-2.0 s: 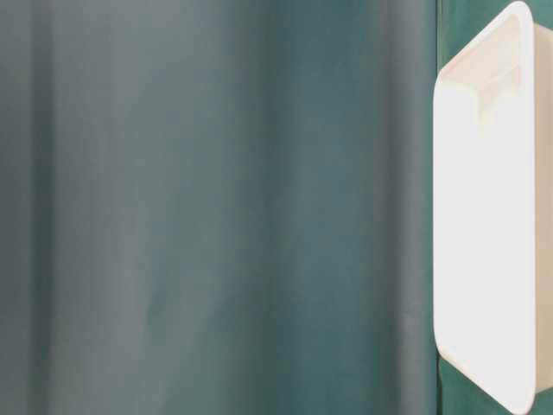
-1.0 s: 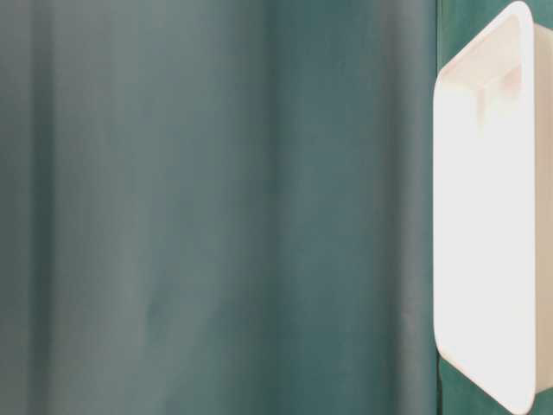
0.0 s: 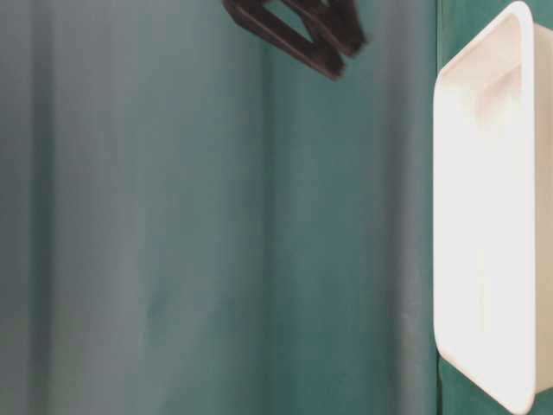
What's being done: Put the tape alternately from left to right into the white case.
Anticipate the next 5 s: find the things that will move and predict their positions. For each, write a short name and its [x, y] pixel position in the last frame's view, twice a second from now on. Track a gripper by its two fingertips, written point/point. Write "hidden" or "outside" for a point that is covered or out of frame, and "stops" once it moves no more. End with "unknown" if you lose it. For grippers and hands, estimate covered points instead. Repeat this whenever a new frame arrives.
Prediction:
robot's right gripper: [350, 46]/[341, 72] [442, 90]/[417, 107] [454, 103]/[427, 117] [521, 94]/[482, 111] outside/[523, 108] outside outside outside outside outside outside

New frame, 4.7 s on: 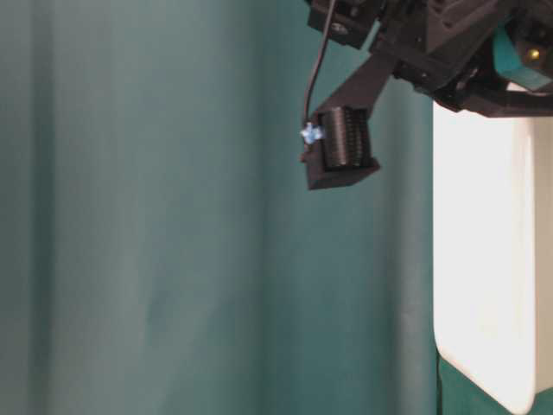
blue tape roll: hidden [513, 143] [447, 183] [456, 193] [466, 203] [482, 207] [508, 203] [512, 202] stops
robot's right gripper: outside [549, 142]/[529, 148] [473, 193]/[459, 192] [470, 227]/[458, 220] [494, 229]/[482, 221] [497, 230]/[482, 221] [508, 232]/[475, 213] [501, 234]/[468, 214] [439, 240]/[413, 222] [479, 219]/[443, 213] [516, 138]/[467, 159]

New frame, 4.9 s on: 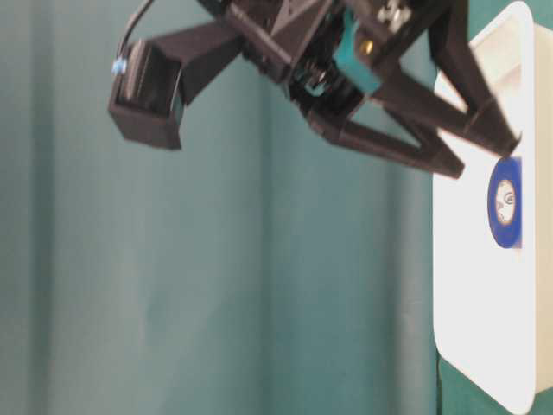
robot's left gripper: outside outside outside outside outside outside outside outside outside outside [459, 377]/[460, 378]
robot's right gripper: [505, 156]/[459, 172] [525, 113]/[474, 141] [524, 114]/[473, 142] [539, 100]/[486, 132] [548, 92]/[493, 125] [547, 93]/[492, 127] [544, 96]/[490, 129] [544, 97]/[489, 130] stops

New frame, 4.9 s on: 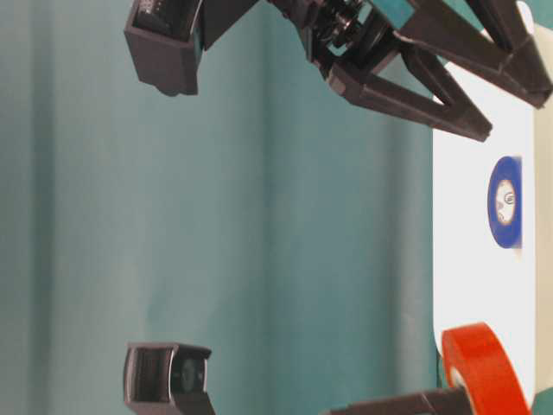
red tape roll: [486, 388] [456, 357] [427, 327] [439, 303] [456, 291] [489, 295] stops
robot's left gripper: [475, 395]/[476, 395] [410, 341]/[411, 340] [399, 323]/[401, 322] [426, 303]/[428, 301] [437, 293]/[439, 292] [432, 304]/[457, 287] [427, 306]/[452, 289] [419, 303]/[446, 294] [458, 326]/[501, 345] [501, 352]/outside [502, 352]/outside
robot's right gripper: [540, 100]/[487, 133] [535, 105]/[482, 137] [527, 112]/[476, 143] [524, 114]/[474, 145] [523, 115]/[473, 145] [526, 117]/[476, 147] stops

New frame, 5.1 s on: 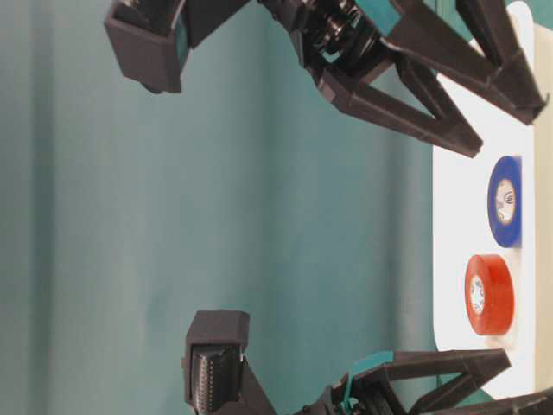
robot's left gripper: [502, 352]/outside [502, 352]/outside [501, 350]/outside [500, 347]/outside [502, 350]/outside [512, 359]/outside [511, 357]/outside [512, 359]/outside [512, 359]/outside [513, 359]/outside [518, 365]/outside
robot's right gripper: [530, 115]/[477, 148] outside/[503, 146] outside/[550, 158] outside outside outside outside outside outside outside outside

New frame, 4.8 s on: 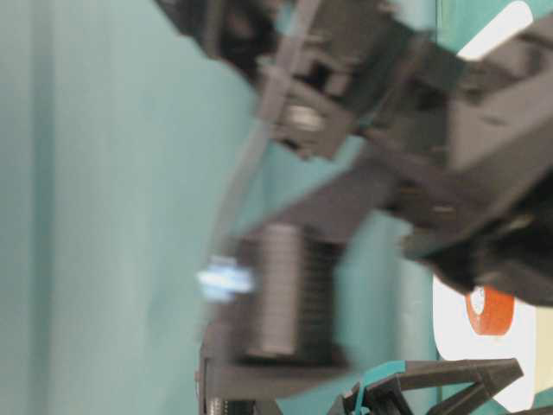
teal tape roll: hidden hidden [536, 212] [467, 161] [440, 144] [464, 120] [491, 105] [505, 107] [512, 111] stops
robot's left gripper: [516, 363]/outside [519, 366]/outside [521, 368]/outside [525, 370]/outside [523, 365]/outside stops
robot's right gripper: outside outside [529, 224]/[503, 229] [450, 175]/[436, 175] [426, 149]/[417, 145] [457, 124]/[447, 120] [481, 111]/[470, 108] [487, 109]/[475, 105] [496, 113]/[467, 102] [448, 124]/[425, 112] [402, 138]/[382, 135]

